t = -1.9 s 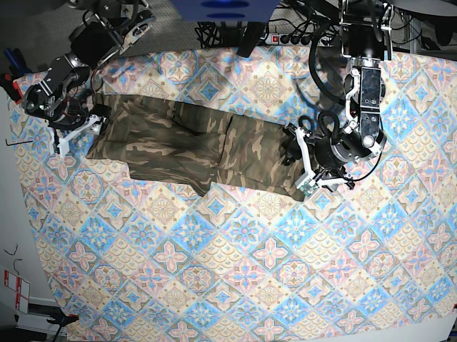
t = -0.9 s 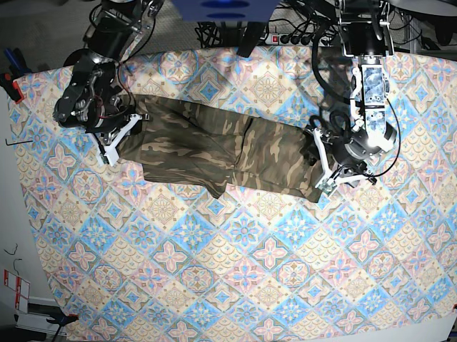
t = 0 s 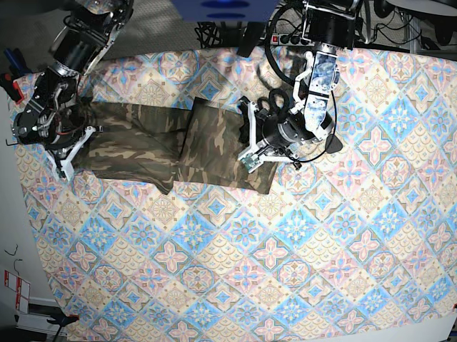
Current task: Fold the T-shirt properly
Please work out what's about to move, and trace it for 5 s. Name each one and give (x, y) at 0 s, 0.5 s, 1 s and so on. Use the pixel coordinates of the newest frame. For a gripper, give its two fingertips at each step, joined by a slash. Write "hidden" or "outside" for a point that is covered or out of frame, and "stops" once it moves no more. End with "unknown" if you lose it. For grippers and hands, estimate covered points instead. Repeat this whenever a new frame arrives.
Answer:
camouflage T-shirt: (176, 147) (190, 152) (199, 154) (203, 158) (206, 158) stops
robot's left gripper: (254, 145)/(248, 139) (310, 167)/(303, 162) (300, 144)/(294, 140) (251, 153)/(246, 147) (253, 132)/(247, 128) (287, 136)/(280, 133) (284, 135)/(278, 131) (292, 131)/(291, 130) (255, 142)/(253, 140) (239, 112)/(239, 111) (227, 101)/(227, 101)
robot's right gripper: (87, 131)/(84, 131) (97, 149)/(94, 150) (125, 157)/(122, 159) (171, 162)/(169, 165) (194, 153)/(193, 156) (226, 131)/(224, 149) (212, 173)/(211, 174) (194, 136)/(193, 138) (195, 170)/(194, 171) (111, 164)/(110, 165) (113, 159)/(111, 160)

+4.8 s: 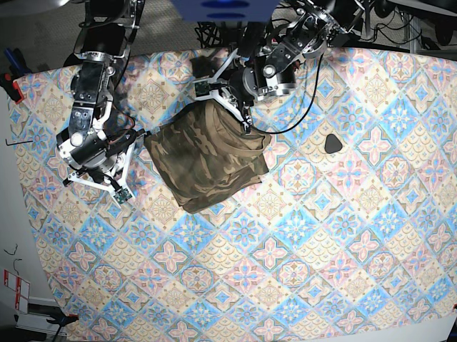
camouflage T-shirt: (207, 155) (209, 160) (202, 167) (181, 177) (174, 182) (174, 182) (175, 182) (176, 185) stops
robot's left gripper: (220, 98)/(220, 98) (262, 128)/(262, 128) (246, 161)/(246, 160) (226, 185)/(226, 184) (205, 232)/(205, 231) (197, 219)/(196, 218) (231, 192)/(230, 191) (223, 196)/(222, 196) (217, 239)/(217, 239) (233, 202)/(233, 201) (257, 179)/(256, 179)
robot's right gripper: (113, 161)/(111, 162) (109, 157)/(107, 158) (113, 139)/(111, 140) (111, 115)/(110, 116) (111, 106)/(109, 107) (110, 108)/(108, 109) (109, 113)/(108, 114) (103, 113)/(101, 114) (101, 113)/(100, 114) (84, 111)/(82, 111) (79, 93)/(78, 94)

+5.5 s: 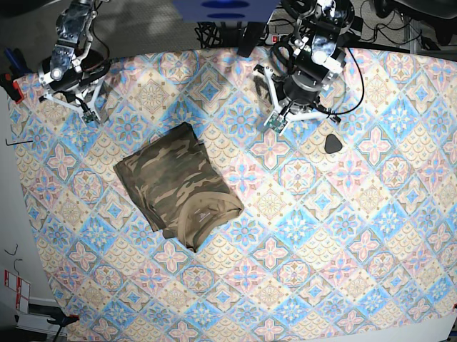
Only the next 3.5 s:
robot's left gripper: (281, 116)/(280, 116) (299, 74)/(299, 74) (298, 45)/(297, 44) (296, 21)/(296, 21) (302, 5)/(301, 5) (298, 3)/(297, 3) (302, 23)/(301, 23) (329, 36)/(329, 36)
robot's right gripper: (86, 83)/(84, 83) (86, 69)/(84, 70) (91, 46)/(89, 46) (98, 34)/(96, 35) (122, 15)/(120, 15) (140, 12)/(138, 13) (167, 12)/(166, 12) (167, 20)/(165, 20)

